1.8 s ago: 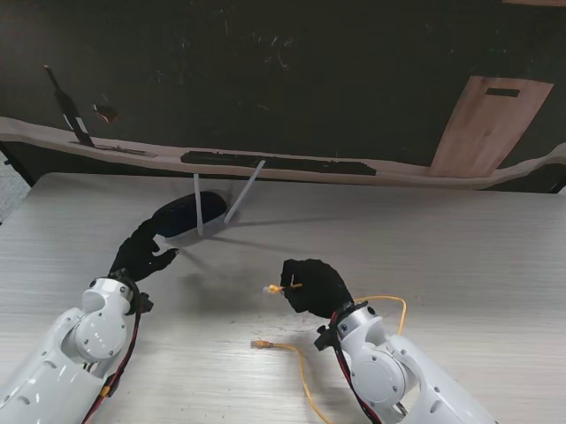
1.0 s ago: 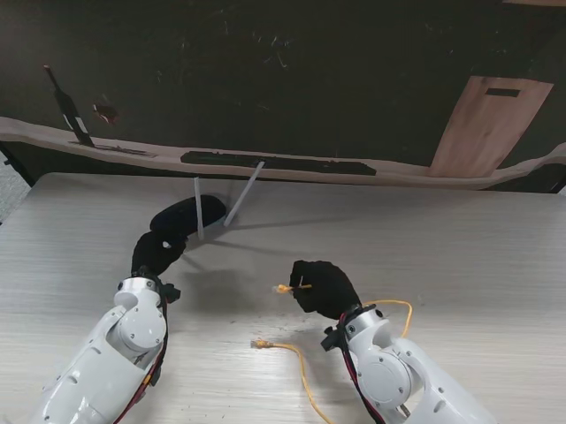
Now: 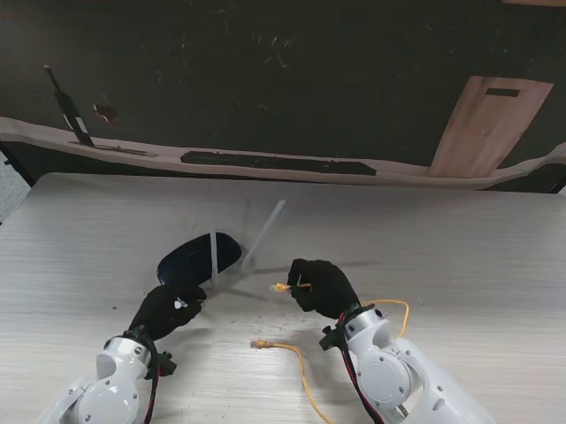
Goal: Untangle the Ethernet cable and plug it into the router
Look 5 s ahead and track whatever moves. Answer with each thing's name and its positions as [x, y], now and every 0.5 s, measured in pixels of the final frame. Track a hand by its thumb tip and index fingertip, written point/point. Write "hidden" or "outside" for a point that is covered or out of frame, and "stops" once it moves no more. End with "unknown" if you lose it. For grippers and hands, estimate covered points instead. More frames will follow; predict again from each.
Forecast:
black router with white antennas: [202, 261] [202, 262] [202, 262] [202, 262] [202, 262] [202, 262] [203, 261] [204, 260] [207, 261] [219, 277] [226, 286]
left hand: [201, 306]/[203, 292] [197, 324]/[198, 289] [159, 311]/[157, 279] [152, 283]/[146, 251] [186, 270]/[176, 227] [197, 279]/[191, 231] [206, 283]/[202, 233] [213, 283]/[208, 233] [216, 283]/[210, 233] [229, 303]/[223, 252] [238, 314]/[231, 264]
right hand: [291, 291]/[288, 283] [290, 291]/[287, 283] [288, 293]/[286, 284] [287, 295]/[284, 286] [287, 297]/[285, 288] [286, 301]/[283, 293] [286, 302]/[284, 294] [286, 302]/[283, 294] [285, 302]/[282, 294] [280, 299]/[279, 290] [272, 298]/[273, 290]

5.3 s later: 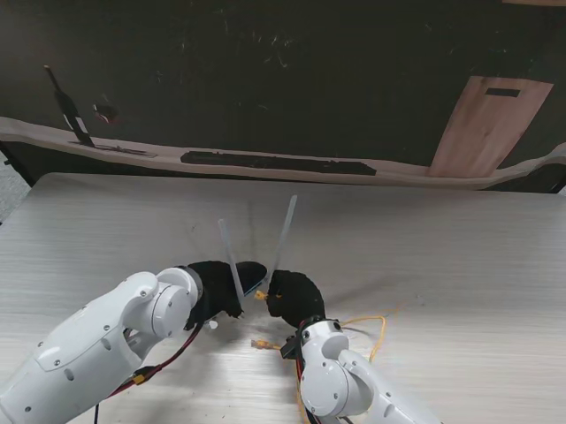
right hand: [267, 300]/[269, 292] [268, 300]/[270, 292] [266, 301]/[270, 293] [268, 297]/[271, 289] [267, 295]/[269, 287] [265, 295]/[269, 288] [268, 293]/[271, 285] [266, 294]/[271, 286] [264, 294]/[268, 285] [262, 292]/[265, 283] [260, 289]/[263, 280]

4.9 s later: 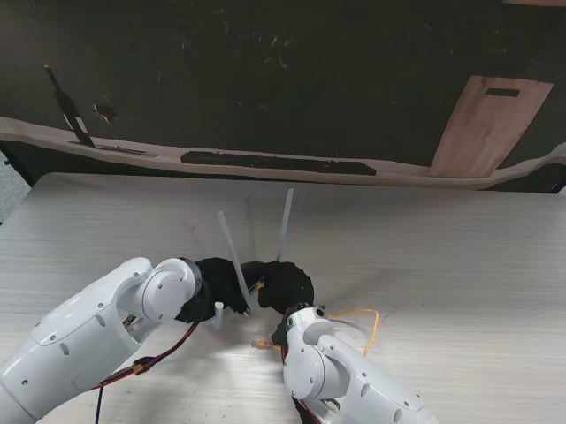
black router with white antennas: [233, 284] [231, 281] [232, 279] [233, 282] [229, 281] [203, 267] [194, 257] stops
yellow Ethernet cable: [316, 346] [314, 345] [314, 345] [315, 346] [314, 346] [301, 339] [294, 332] stops
left hand: [249, 314]/[233, 263] [248, 309]/[232, 261] [248, 305]/[232, 259] [251, 308]/[235, 261] [247, 308]/[233, 259] [222, 289]/[210, 242] [215, 276]/[193, 231] [211, 275]/[179, 234] [211, 273]/[170, 226] [204, 268]/[179, 218] [198, 286]/[184, 231]
right hand: [260, 290]/[264, 281] [258, 287]/[262, 278] [256, 285]/[260, 276] [262, 283]/[269, 270] [273, 271]/[290, 251] [303, 268]/[320, 245] [314, 269]/[331, 247] [318, 266]/[335, 248] [318, 266]/[334, 248] [319, 268]/[334, 248] [315, 294]/[321, 256]

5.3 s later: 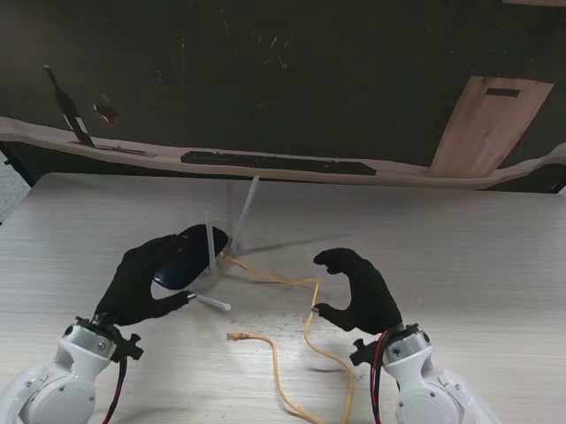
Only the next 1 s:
left hand: [195, 296]/[187, 238] [199, 336]/[197, 267] [212, 340]/[216, 269]
right hand: [313, 308]/[314, 260] [306, 338]/[297, 279] [311, 338]/[305, 278]

